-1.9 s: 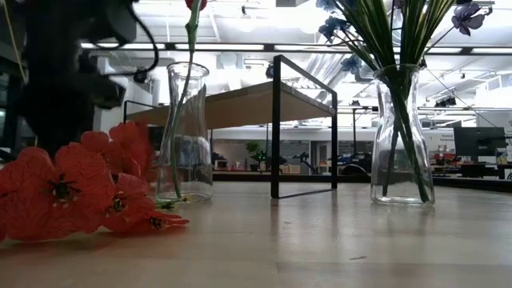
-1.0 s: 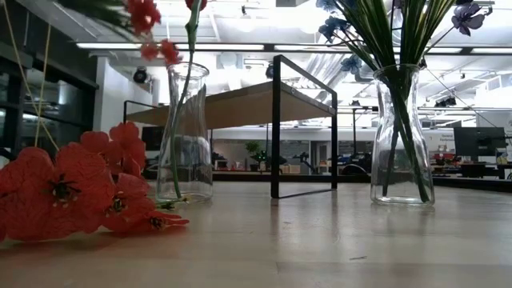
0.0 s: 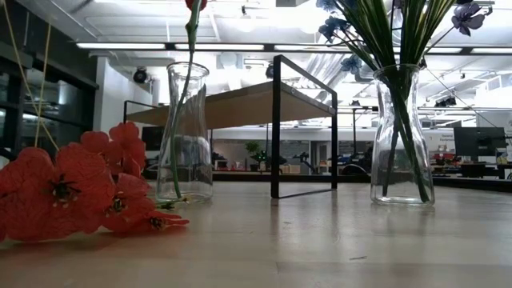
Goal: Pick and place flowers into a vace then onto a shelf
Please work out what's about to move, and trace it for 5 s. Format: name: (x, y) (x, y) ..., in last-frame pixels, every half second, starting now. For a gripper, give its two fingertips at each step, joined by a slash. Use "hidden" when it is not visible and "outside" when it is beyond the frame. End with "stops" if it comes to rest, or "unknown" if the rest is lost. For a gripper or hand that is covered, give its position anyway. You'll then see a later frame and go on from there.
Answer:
red flower bunch with green leaves: hidden hidden hidden (171, 8) (181, 16) (182, 27) (179, 36) (179, 41) (180, 43) (181, 44) (184, 49)
robot's left gripper: outside outside outside outside outside outside outside outside outside outside (180, 0)/outside

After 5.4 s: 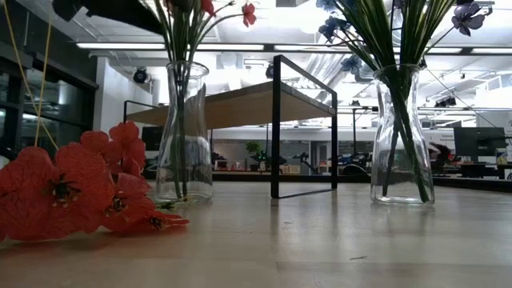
robot's left gripper: (167, 24)/outside (152, 5)/outside outside outside outside outside outside outside outside outside outside

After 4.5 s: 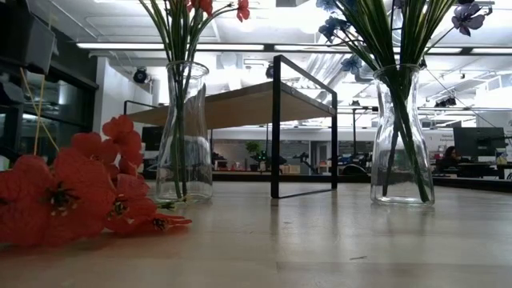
red flower bunch with green leaves: (77, 192) (78, 195) (78, 196) (80, 190) (108, 114) hidden hidden hidden hidden hidden (203, 8)

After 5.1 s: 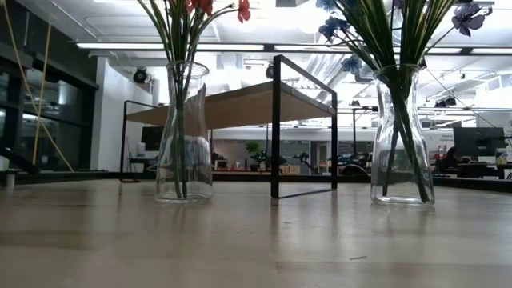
red flower bunch with green leaves: (203, 8) (210, 29) (210, 32) (212, 36) (219, 36) (225, 36) stops
robot's left gripper: outside outside outside outside outside outside outside (234, 1)/outside (231, 3)/outside (231, 3)/outside (228, 11)/(243, 6)

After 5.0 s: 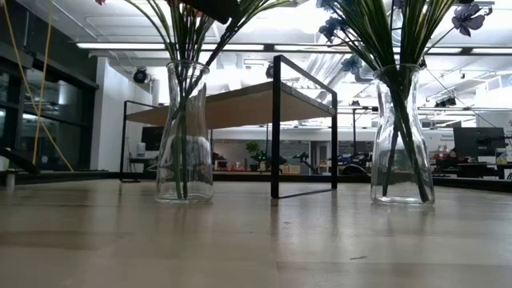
robot's left gripper: (228, 11)/(243, 6) (233, 2)/outside (233, 1)/outside outside outside outside outside (235, 5)/outside (235, 4)/(245, 1) (231, 7)/(239, 5) (230, 9)/(237, 7)

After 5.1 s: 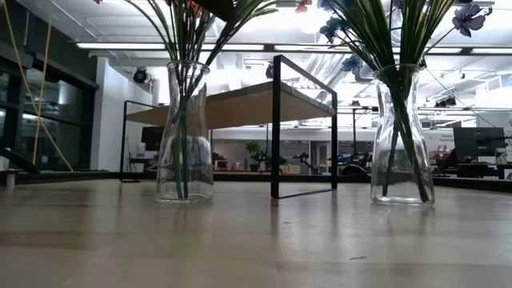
red flower bunch with green leaves: (225, 37) (224, 37) (223, 37) (222, 37) (221, 38) (221, 40) (218, 41) (215, 44) (211, 48) stops
robot's left gripper: (229, 9)/(237, 7) (225, 11)/(233, 9) (221, 14)/(228, 11) (217, 19)/(224, 16) (220, 18)/(229, 15) (222, 20)/(230, 16) (220, 22)/(229, 19) (220, 21)/(234, 15) (222, 3)/outside outside outside

